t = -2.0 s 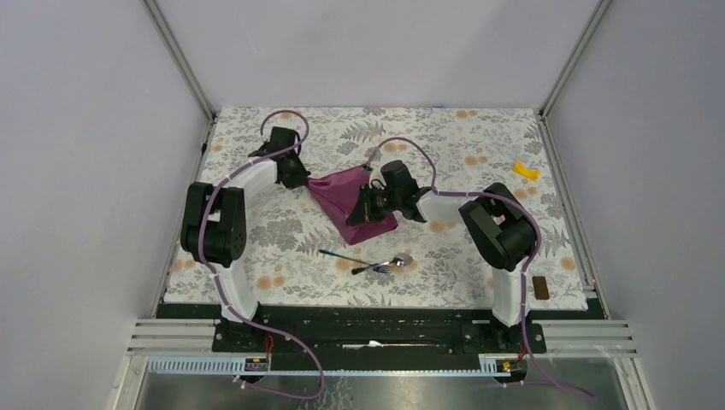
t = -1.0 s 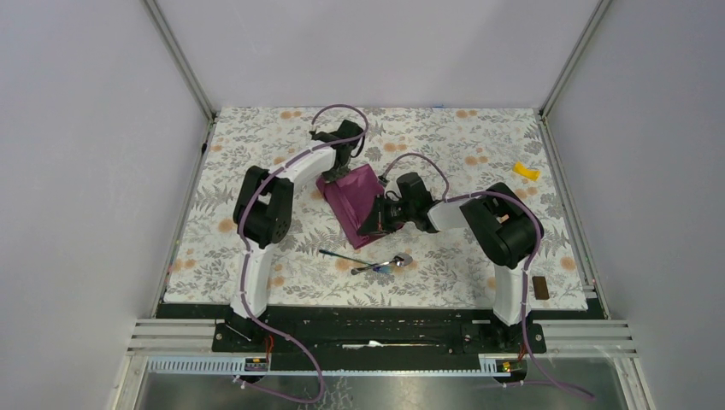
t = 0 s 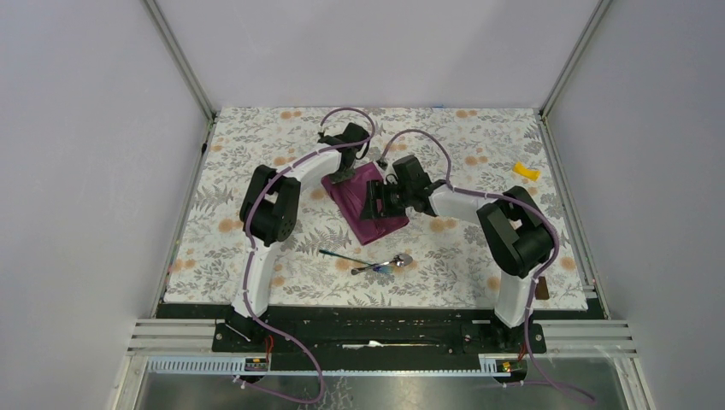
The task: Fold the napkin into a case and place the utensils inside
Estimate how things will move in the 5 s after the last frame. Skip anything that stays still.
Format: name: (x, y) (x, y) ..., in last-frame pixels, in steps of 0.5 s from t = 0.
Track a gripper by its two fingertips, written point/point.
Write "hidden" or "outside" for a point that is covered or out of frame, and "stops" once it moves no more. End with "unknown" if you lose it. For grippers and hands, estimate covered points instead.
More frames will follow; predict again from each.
robot's left gripper: (337, 180)/(337, 180) (338, 180)/(338, 180) (338, 181)/(343, 180) (342, 175)/(363, 167) (324, 174)/(326, 172) (332, 179)/(333, 178) (338, 177)/(339, 176) stops
robot's right gripper: (360, 218)/(377, 216) (356, 211)/(370, 210) (359, 209)/(359, 209) (360, 212)/(360, 212) (361, 211)/(361, 211) (361, 212)/(361, 212) (356, 206)/(363, 207) (348, 186)/(354, 188) (348, 184)/(350, 184) (345, 184)/(351, 185) (335, 198)/(336, 198)

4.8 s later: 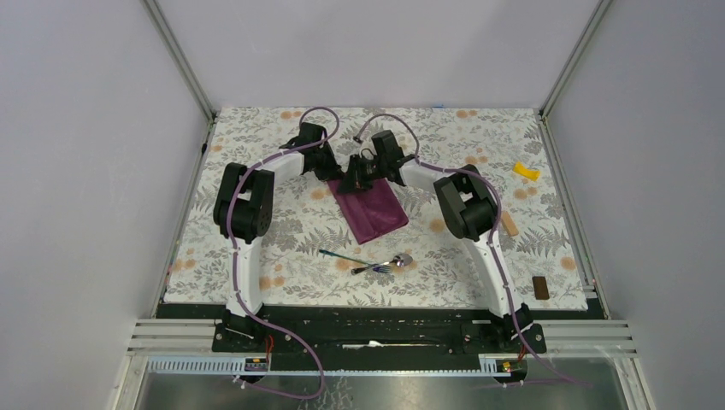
purple napkin: (367, 203) (367, 203) (367, 203) (367, 202) (368, 201) (364, 201) (357, 203) (351, 205) stops
robot's left gripper: (343, 176)/(343, 176) (343, 176)/(343, 176) (343, 176)/(343, 176) (343, 176)/(344, 176) (341, 167)/(355, 159) (330, 199)/(344, 193) (330, 206)/(348, 201) (365, 226)/(387, 229) (367, 234)/(380, 237) (372, 235)/(372, 235) (372, 227)/(372, 227)
robot's right gripper: (337, 193)/(338, 193) (338, 206)/(340, 207) (349, 232)/(351, 233) (361, 250)/(365, 251) (400, 191)/(414, 197) (401, 206)/(408, 210) (374, 229)/(380, 231) (420, 204)/(436, 215) (421, 211)/(437, 222) (410, 215)/(427, 227) (383, 196)/(396, 211)

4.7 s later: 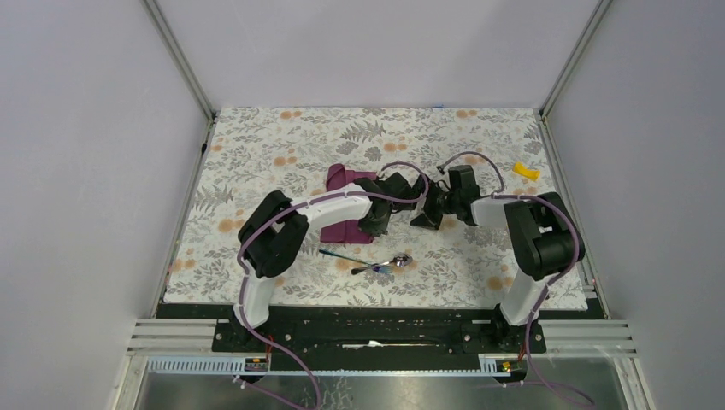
purple napkin: (350, 205) (353, 205) (356, 205) (365, 204) (373, 200) (373, 199) (371, 199) (369, 198) (366, 199) stops
robot's left gripper: (372, 234)/(372, 234) (372, 227)/(372, 227) (374, 228)/(374, 228) (384, 228)/(384, 228) (391, 227)/(405, 228) (364, 179)/(364, 178) (370, 184)/(370, 184) (370, 184)/(370, 184) (360, 186)/(364, 182) (347, 184)/(348, 184) (348, 190)/(348, 190)
robot's right gripper: (394, 208)/(410, 222) (377, 191)/(388, 206) (377, 190)/(381, 197) (384, 191)/(384, 191) (394, 181)/(394, 181) (394, 177)/(394, 177) (386, 174)/(386, 174) (364, 179)/(364, 179) (364, 178)/(364, 178) (361, 182)/(361, 182) (349, 186)/(349, 186)

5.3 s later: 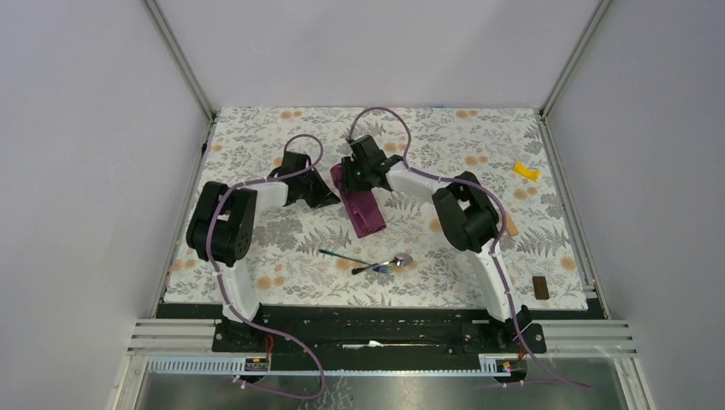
robot's left gripper: (338, 199)/(339, 199) (325, 199)/(325, 199) (323, 204)/(323, 204) (323, 204)/(323, 204) (323, 201)/(324, 201) (321, 197)/(325, 195) (324, 173)/(331, 169) (339, 170)/(344, 170) stops
robot's right gripper: (342, 190)/(350, 189) (338, 187)/(352, 184) (337, 170)/(349, 167) (336, 171)/(349, 168) (337, 176)/(349, 174) (341, 172)/(342, 172) (343, 174)/(343, 174) stops

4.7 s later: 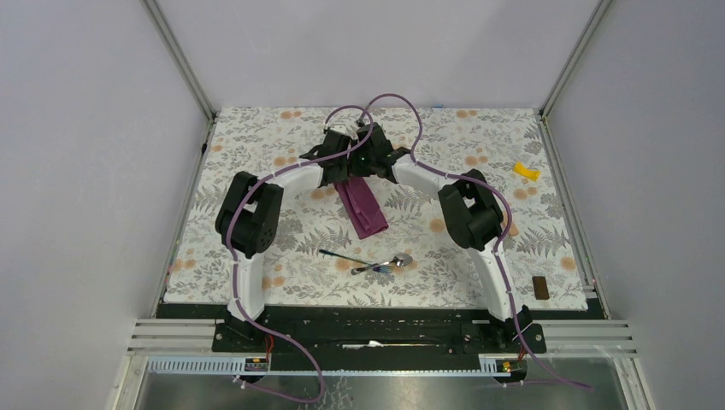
robot's right gripper: (347, 171)/(347, 171) (347, 171)/(347, 171) (342, 170)/(342, 170) (338, 178)/(341, 179) (336, 172)/(344, 173) (332, 165)/(338, 165) (333, 168)/(341, 168) stops

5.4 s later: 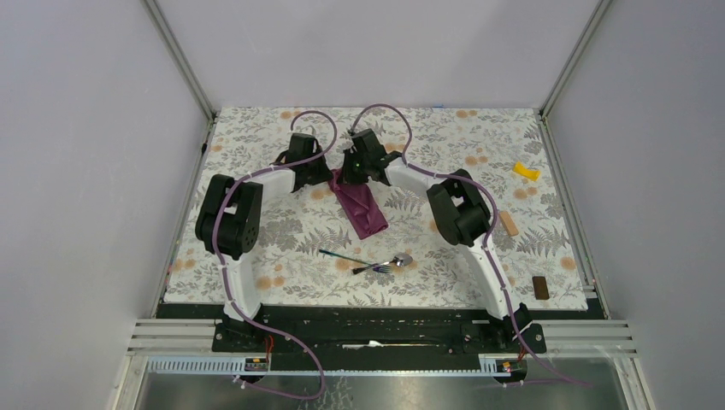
robot's left gripper: (332, 175)/(332, 175) (331, 171)/(331, 171) (327, 174)/(327, 174) (327, 174)/(327, 174) (327, 170)/(327, 170) (327, 169)/(327, 169) (326, 170)/(326, 170) (328, 170)/(328, 170) (328, 170)/(330, 169) (317, 173)/(327, 168) (312, 186)/(323, 179)
robot's right gripper: (338, 182)/(338, 182) (333, 175)/(333, 175) (338, 177)/(343, 179) (333, 167)/(337, 169) (331, 174)/(332, 175) (326, 173)/(330, 175) (335, 171)/(341, 174) (327, 173)/(327, 173) (330, 172)/(337, 175) (349, 186)/(353, 187) (354, 212)/(359, 212)

